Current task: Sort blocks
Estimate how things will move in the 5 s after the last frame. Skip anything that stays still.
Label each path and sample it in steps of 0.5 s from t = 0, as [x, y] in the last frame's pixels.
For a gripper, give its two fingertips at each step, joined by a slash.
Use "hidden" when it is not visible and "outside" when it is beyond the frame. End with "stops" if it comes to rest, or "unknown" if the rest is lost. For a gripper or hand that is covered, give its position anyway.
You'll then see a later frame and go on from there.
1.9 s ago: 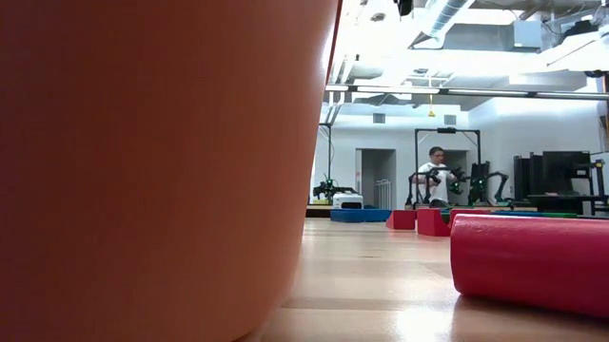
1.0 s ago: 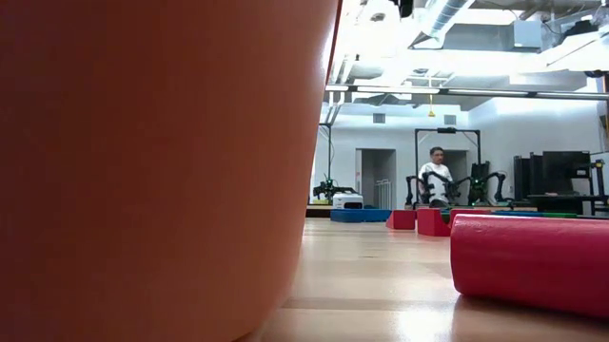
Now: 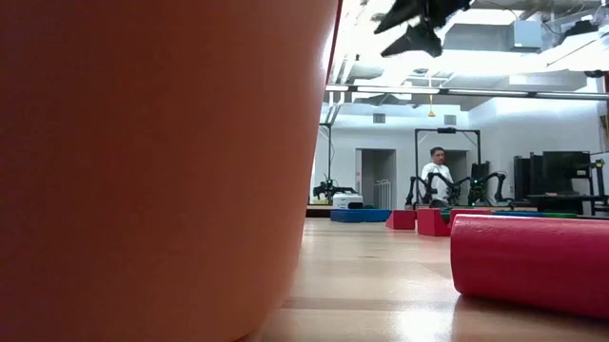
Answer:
small green block: hidden hidden hidden hidden hidden [421, 164] [351, 69] hidden hidden hidden hidden
robot's left gripper: [188, 85]/[202, 68] [219, 50]/[230, 28] [215, 51]/[225, 29] [213, 52]/[223, 30] [213, 52]/[223, 30] [213, 53]/[223, 31] [234, 39]/[242, 19] [287, 21]/outside [314, 24]/outside [321, 9]/outside [326, 3]/outside
robot's right gripper: [375, 36]/[383, 56] [431, 136]/[441, 145] [438, 179]/[455, 181] [450, 212]/[469, 212] [452, 215]/[458, 214] [428, 171]/[431, 172] [348, 54]/[349, 59] [330, 1]/[331, 7] outside/[331, 1] outside/[330, 1] outside

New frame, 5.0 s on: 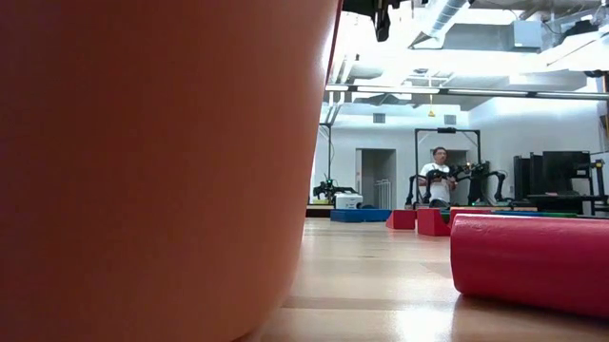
robot's left gripper: [326, 3]/outside [326, 4]/outside [273, 11]/[275, 0] outside outside outside outside outside outside [151, 27]/outside [194, 56]/[204, 29]
robot's right gripper: outside outside/[328, 8] outside/[344, 11] [357, 16]/[360, 42] [358, 19]/[361, 44] [358, 20]/[361, 44] [357, 18]/[360, 42] [357, 17]/[360, 42] [377, 58]/[385, 77] [395, 117]/[401, 133] [368, 123]/[371, 144]

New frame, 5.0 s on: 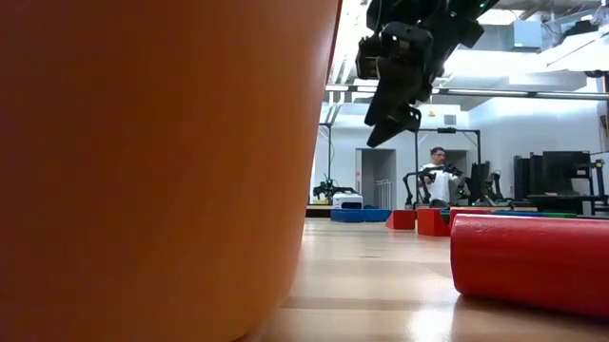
robot's left gripper: [194, 56]/[204, 29] [244, 54]/[235, 34] [271, 104]/[251, 100] [283, 140]/[257, 138] [276, 182]/[245, 178] [277, 194]/[246, 191] [276, 208]/[245, 207] [249, 206]/[219, 202] [235, 216]/[205, 211] [234, 219]/[209, 216] [232, 219]/[214, 216]
robot's right gripper: [368, 123]/[371, 144] [367, 83]/[370, 108] [378, 74]/[383, 100] [373, 77]/[380, 101] [365, 71]/[372, 95] [365, 71]/[371, 95] [364, 70]/[371, 94] [362, 67]/[368, 92] stops

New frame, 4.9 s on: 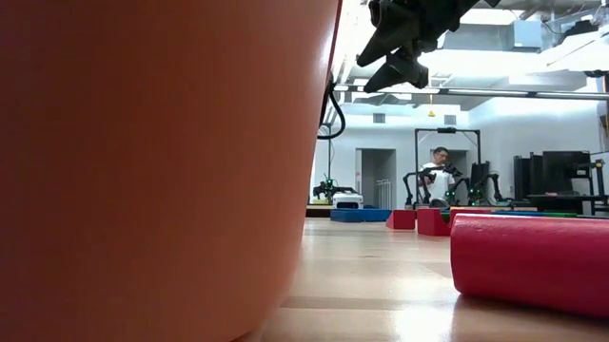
robot's left gripper: [232, 219]/[214, 216] [264, 198]/[247, 197] [278, 135]/[266, 131] [219, 40]/[210, 23] outside outside outside outside outside [77, 14]/outside [136, 42]/[146, 8]
robot's right gripper: [360, 65]/[367, 90] [362, 67]/[368, 91] [385, 29]/[393, 53] [391, 29]/[401, 47] [370, 39]/[380, 53] [372, 44]/[383, 57] [369, 38]/[380, 53] [369, 36]/[379, 52] [389, 50]/[398, 64] [426, 109]/[434, 120] [459, 153]/[446, 160]

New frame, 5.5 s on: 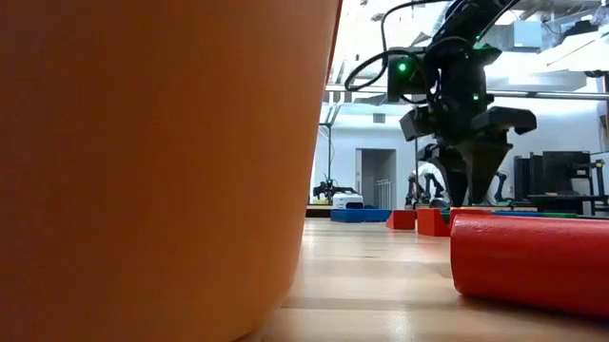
green block: [456, 219] [456, 219] [455, 219] [413, 160] [352, 76] hidden hidden hidden hidden hidden hidden
robot's left gripper: [123, 31]/outside [123, 31]/outside [123, 31]/outside [140, 42]/[149, 8] [216, 15]/outside outside outside outside outside outside outside
robot's right gripper: [476, 202]/[458, 205] [479, 217]/[454, 218] [459, 227]/[445, 226] [420, 171]/[415, 173] [358, 72]/[358, 78] [310, 1]/[310, 14] outside outside outside outside [354, 2]/[353, 26]

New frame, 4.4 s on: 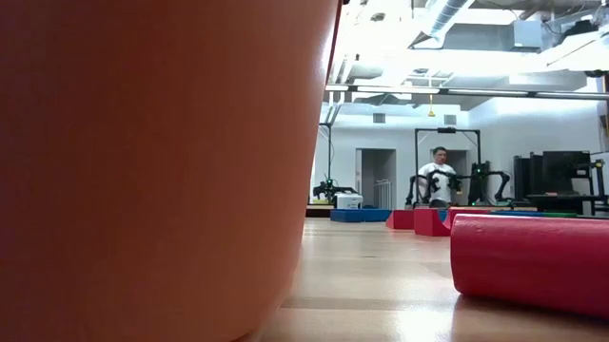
robot's right gripper: outside outside/[345, 9] [357, 25]/[359, 45] [357, 25]/[359, 45] [357, 26]/[359, 45] [357, 26]/[359, 45] [372, 49]/[373, 68] [449, 114]/[425, 129] [489, 157]/[446, 166] [500, 215]/[451, 211] [500, 224]/[452, 218]

